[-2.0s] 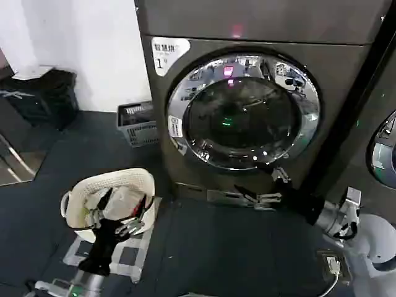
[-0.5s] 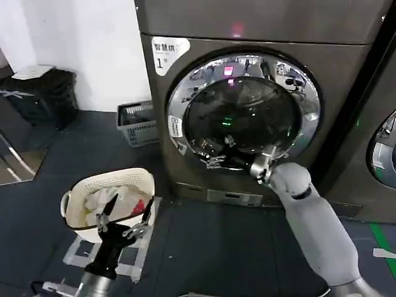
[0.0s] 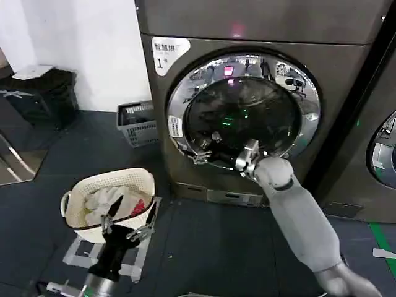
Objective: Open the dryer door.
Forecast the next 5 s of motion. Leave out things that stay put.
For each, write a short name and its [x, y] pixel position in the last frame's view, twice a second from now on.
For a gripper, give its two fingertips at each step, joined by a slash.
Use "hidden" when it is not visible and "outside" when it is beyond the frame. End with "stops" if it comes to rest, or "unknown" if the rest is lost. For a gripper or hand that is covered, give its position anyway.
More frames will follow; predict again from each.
round chrome-rimmed dryer door: [243, 112] [243, 112] [243, 112] [242, 115] [242, 122] [242, 129] [243, 133] [247, 138] [250, 141] [253, 145] [255, 148]
left gripper: [123, 195]/[156, 201] [123, 197]/[156, 202] [124, 197]/[156, 203] [119, 195]/[152, 201] [107, 189]/[140, 193] [95, 186]/[128, 189] [92, 182]/[124, 186] [100, 177]/[130, 182] [114, 169]/[143, 177] [129, 162]/[156, 172] [149, 156]/[173, 169]
right gripper: [181, 150]/[197, 133] [171, 149]/[186, 131] [167, 150]/[183, 132] [164, 154]/[181, 135] [169, 175]/[183, 146] [178, 194]/[188, 160] [186, 206]/[193, 170] [195, 219]/[198, 182] [201, 226]/[203, 188] [212, 232]/[214, 193] [232, 231]/[234, 194]

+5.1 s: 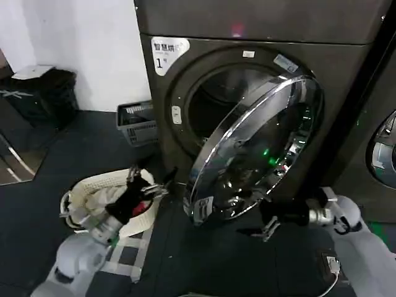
round chrome-rimmed dryer door: [255, 149] [256, 150] [263, 158] [283, 173] [304, 184] [326, 187] [348, 188] [363, 184] [376, 179] stops
left gripper: [153, 155]/[177, 168] [175, 153]/[195, 171] [192, 161]/[212, 183] [205, 170]/[227, 192] [232, 182]/[253, 208] [266, 190]/[288, 220] [301, 197]/[325, 231] [320, 190]/[344, 223] [336, 179]/[359, 212] [334, 173]/[357, 207] [332, 166]/[355, 202]
right gripper: [236, 231]/[238, 194] [264, 220]/[262, 185] [305, 202]/[315, 170] [351, 184]/[361, 158] outside outside outside outside outside outside outside

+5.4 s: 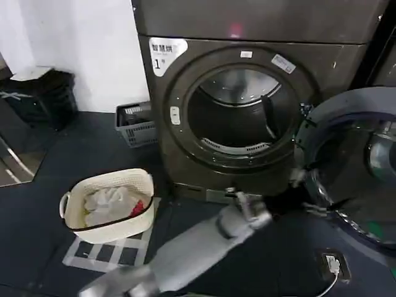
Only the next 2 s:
left gripper: [331, 161]/[354, 199] [262, 171]/[276, 206] [204, 178]/[214, 209] [154, 182]/[161, 211] [103, 185]/[109, 212]

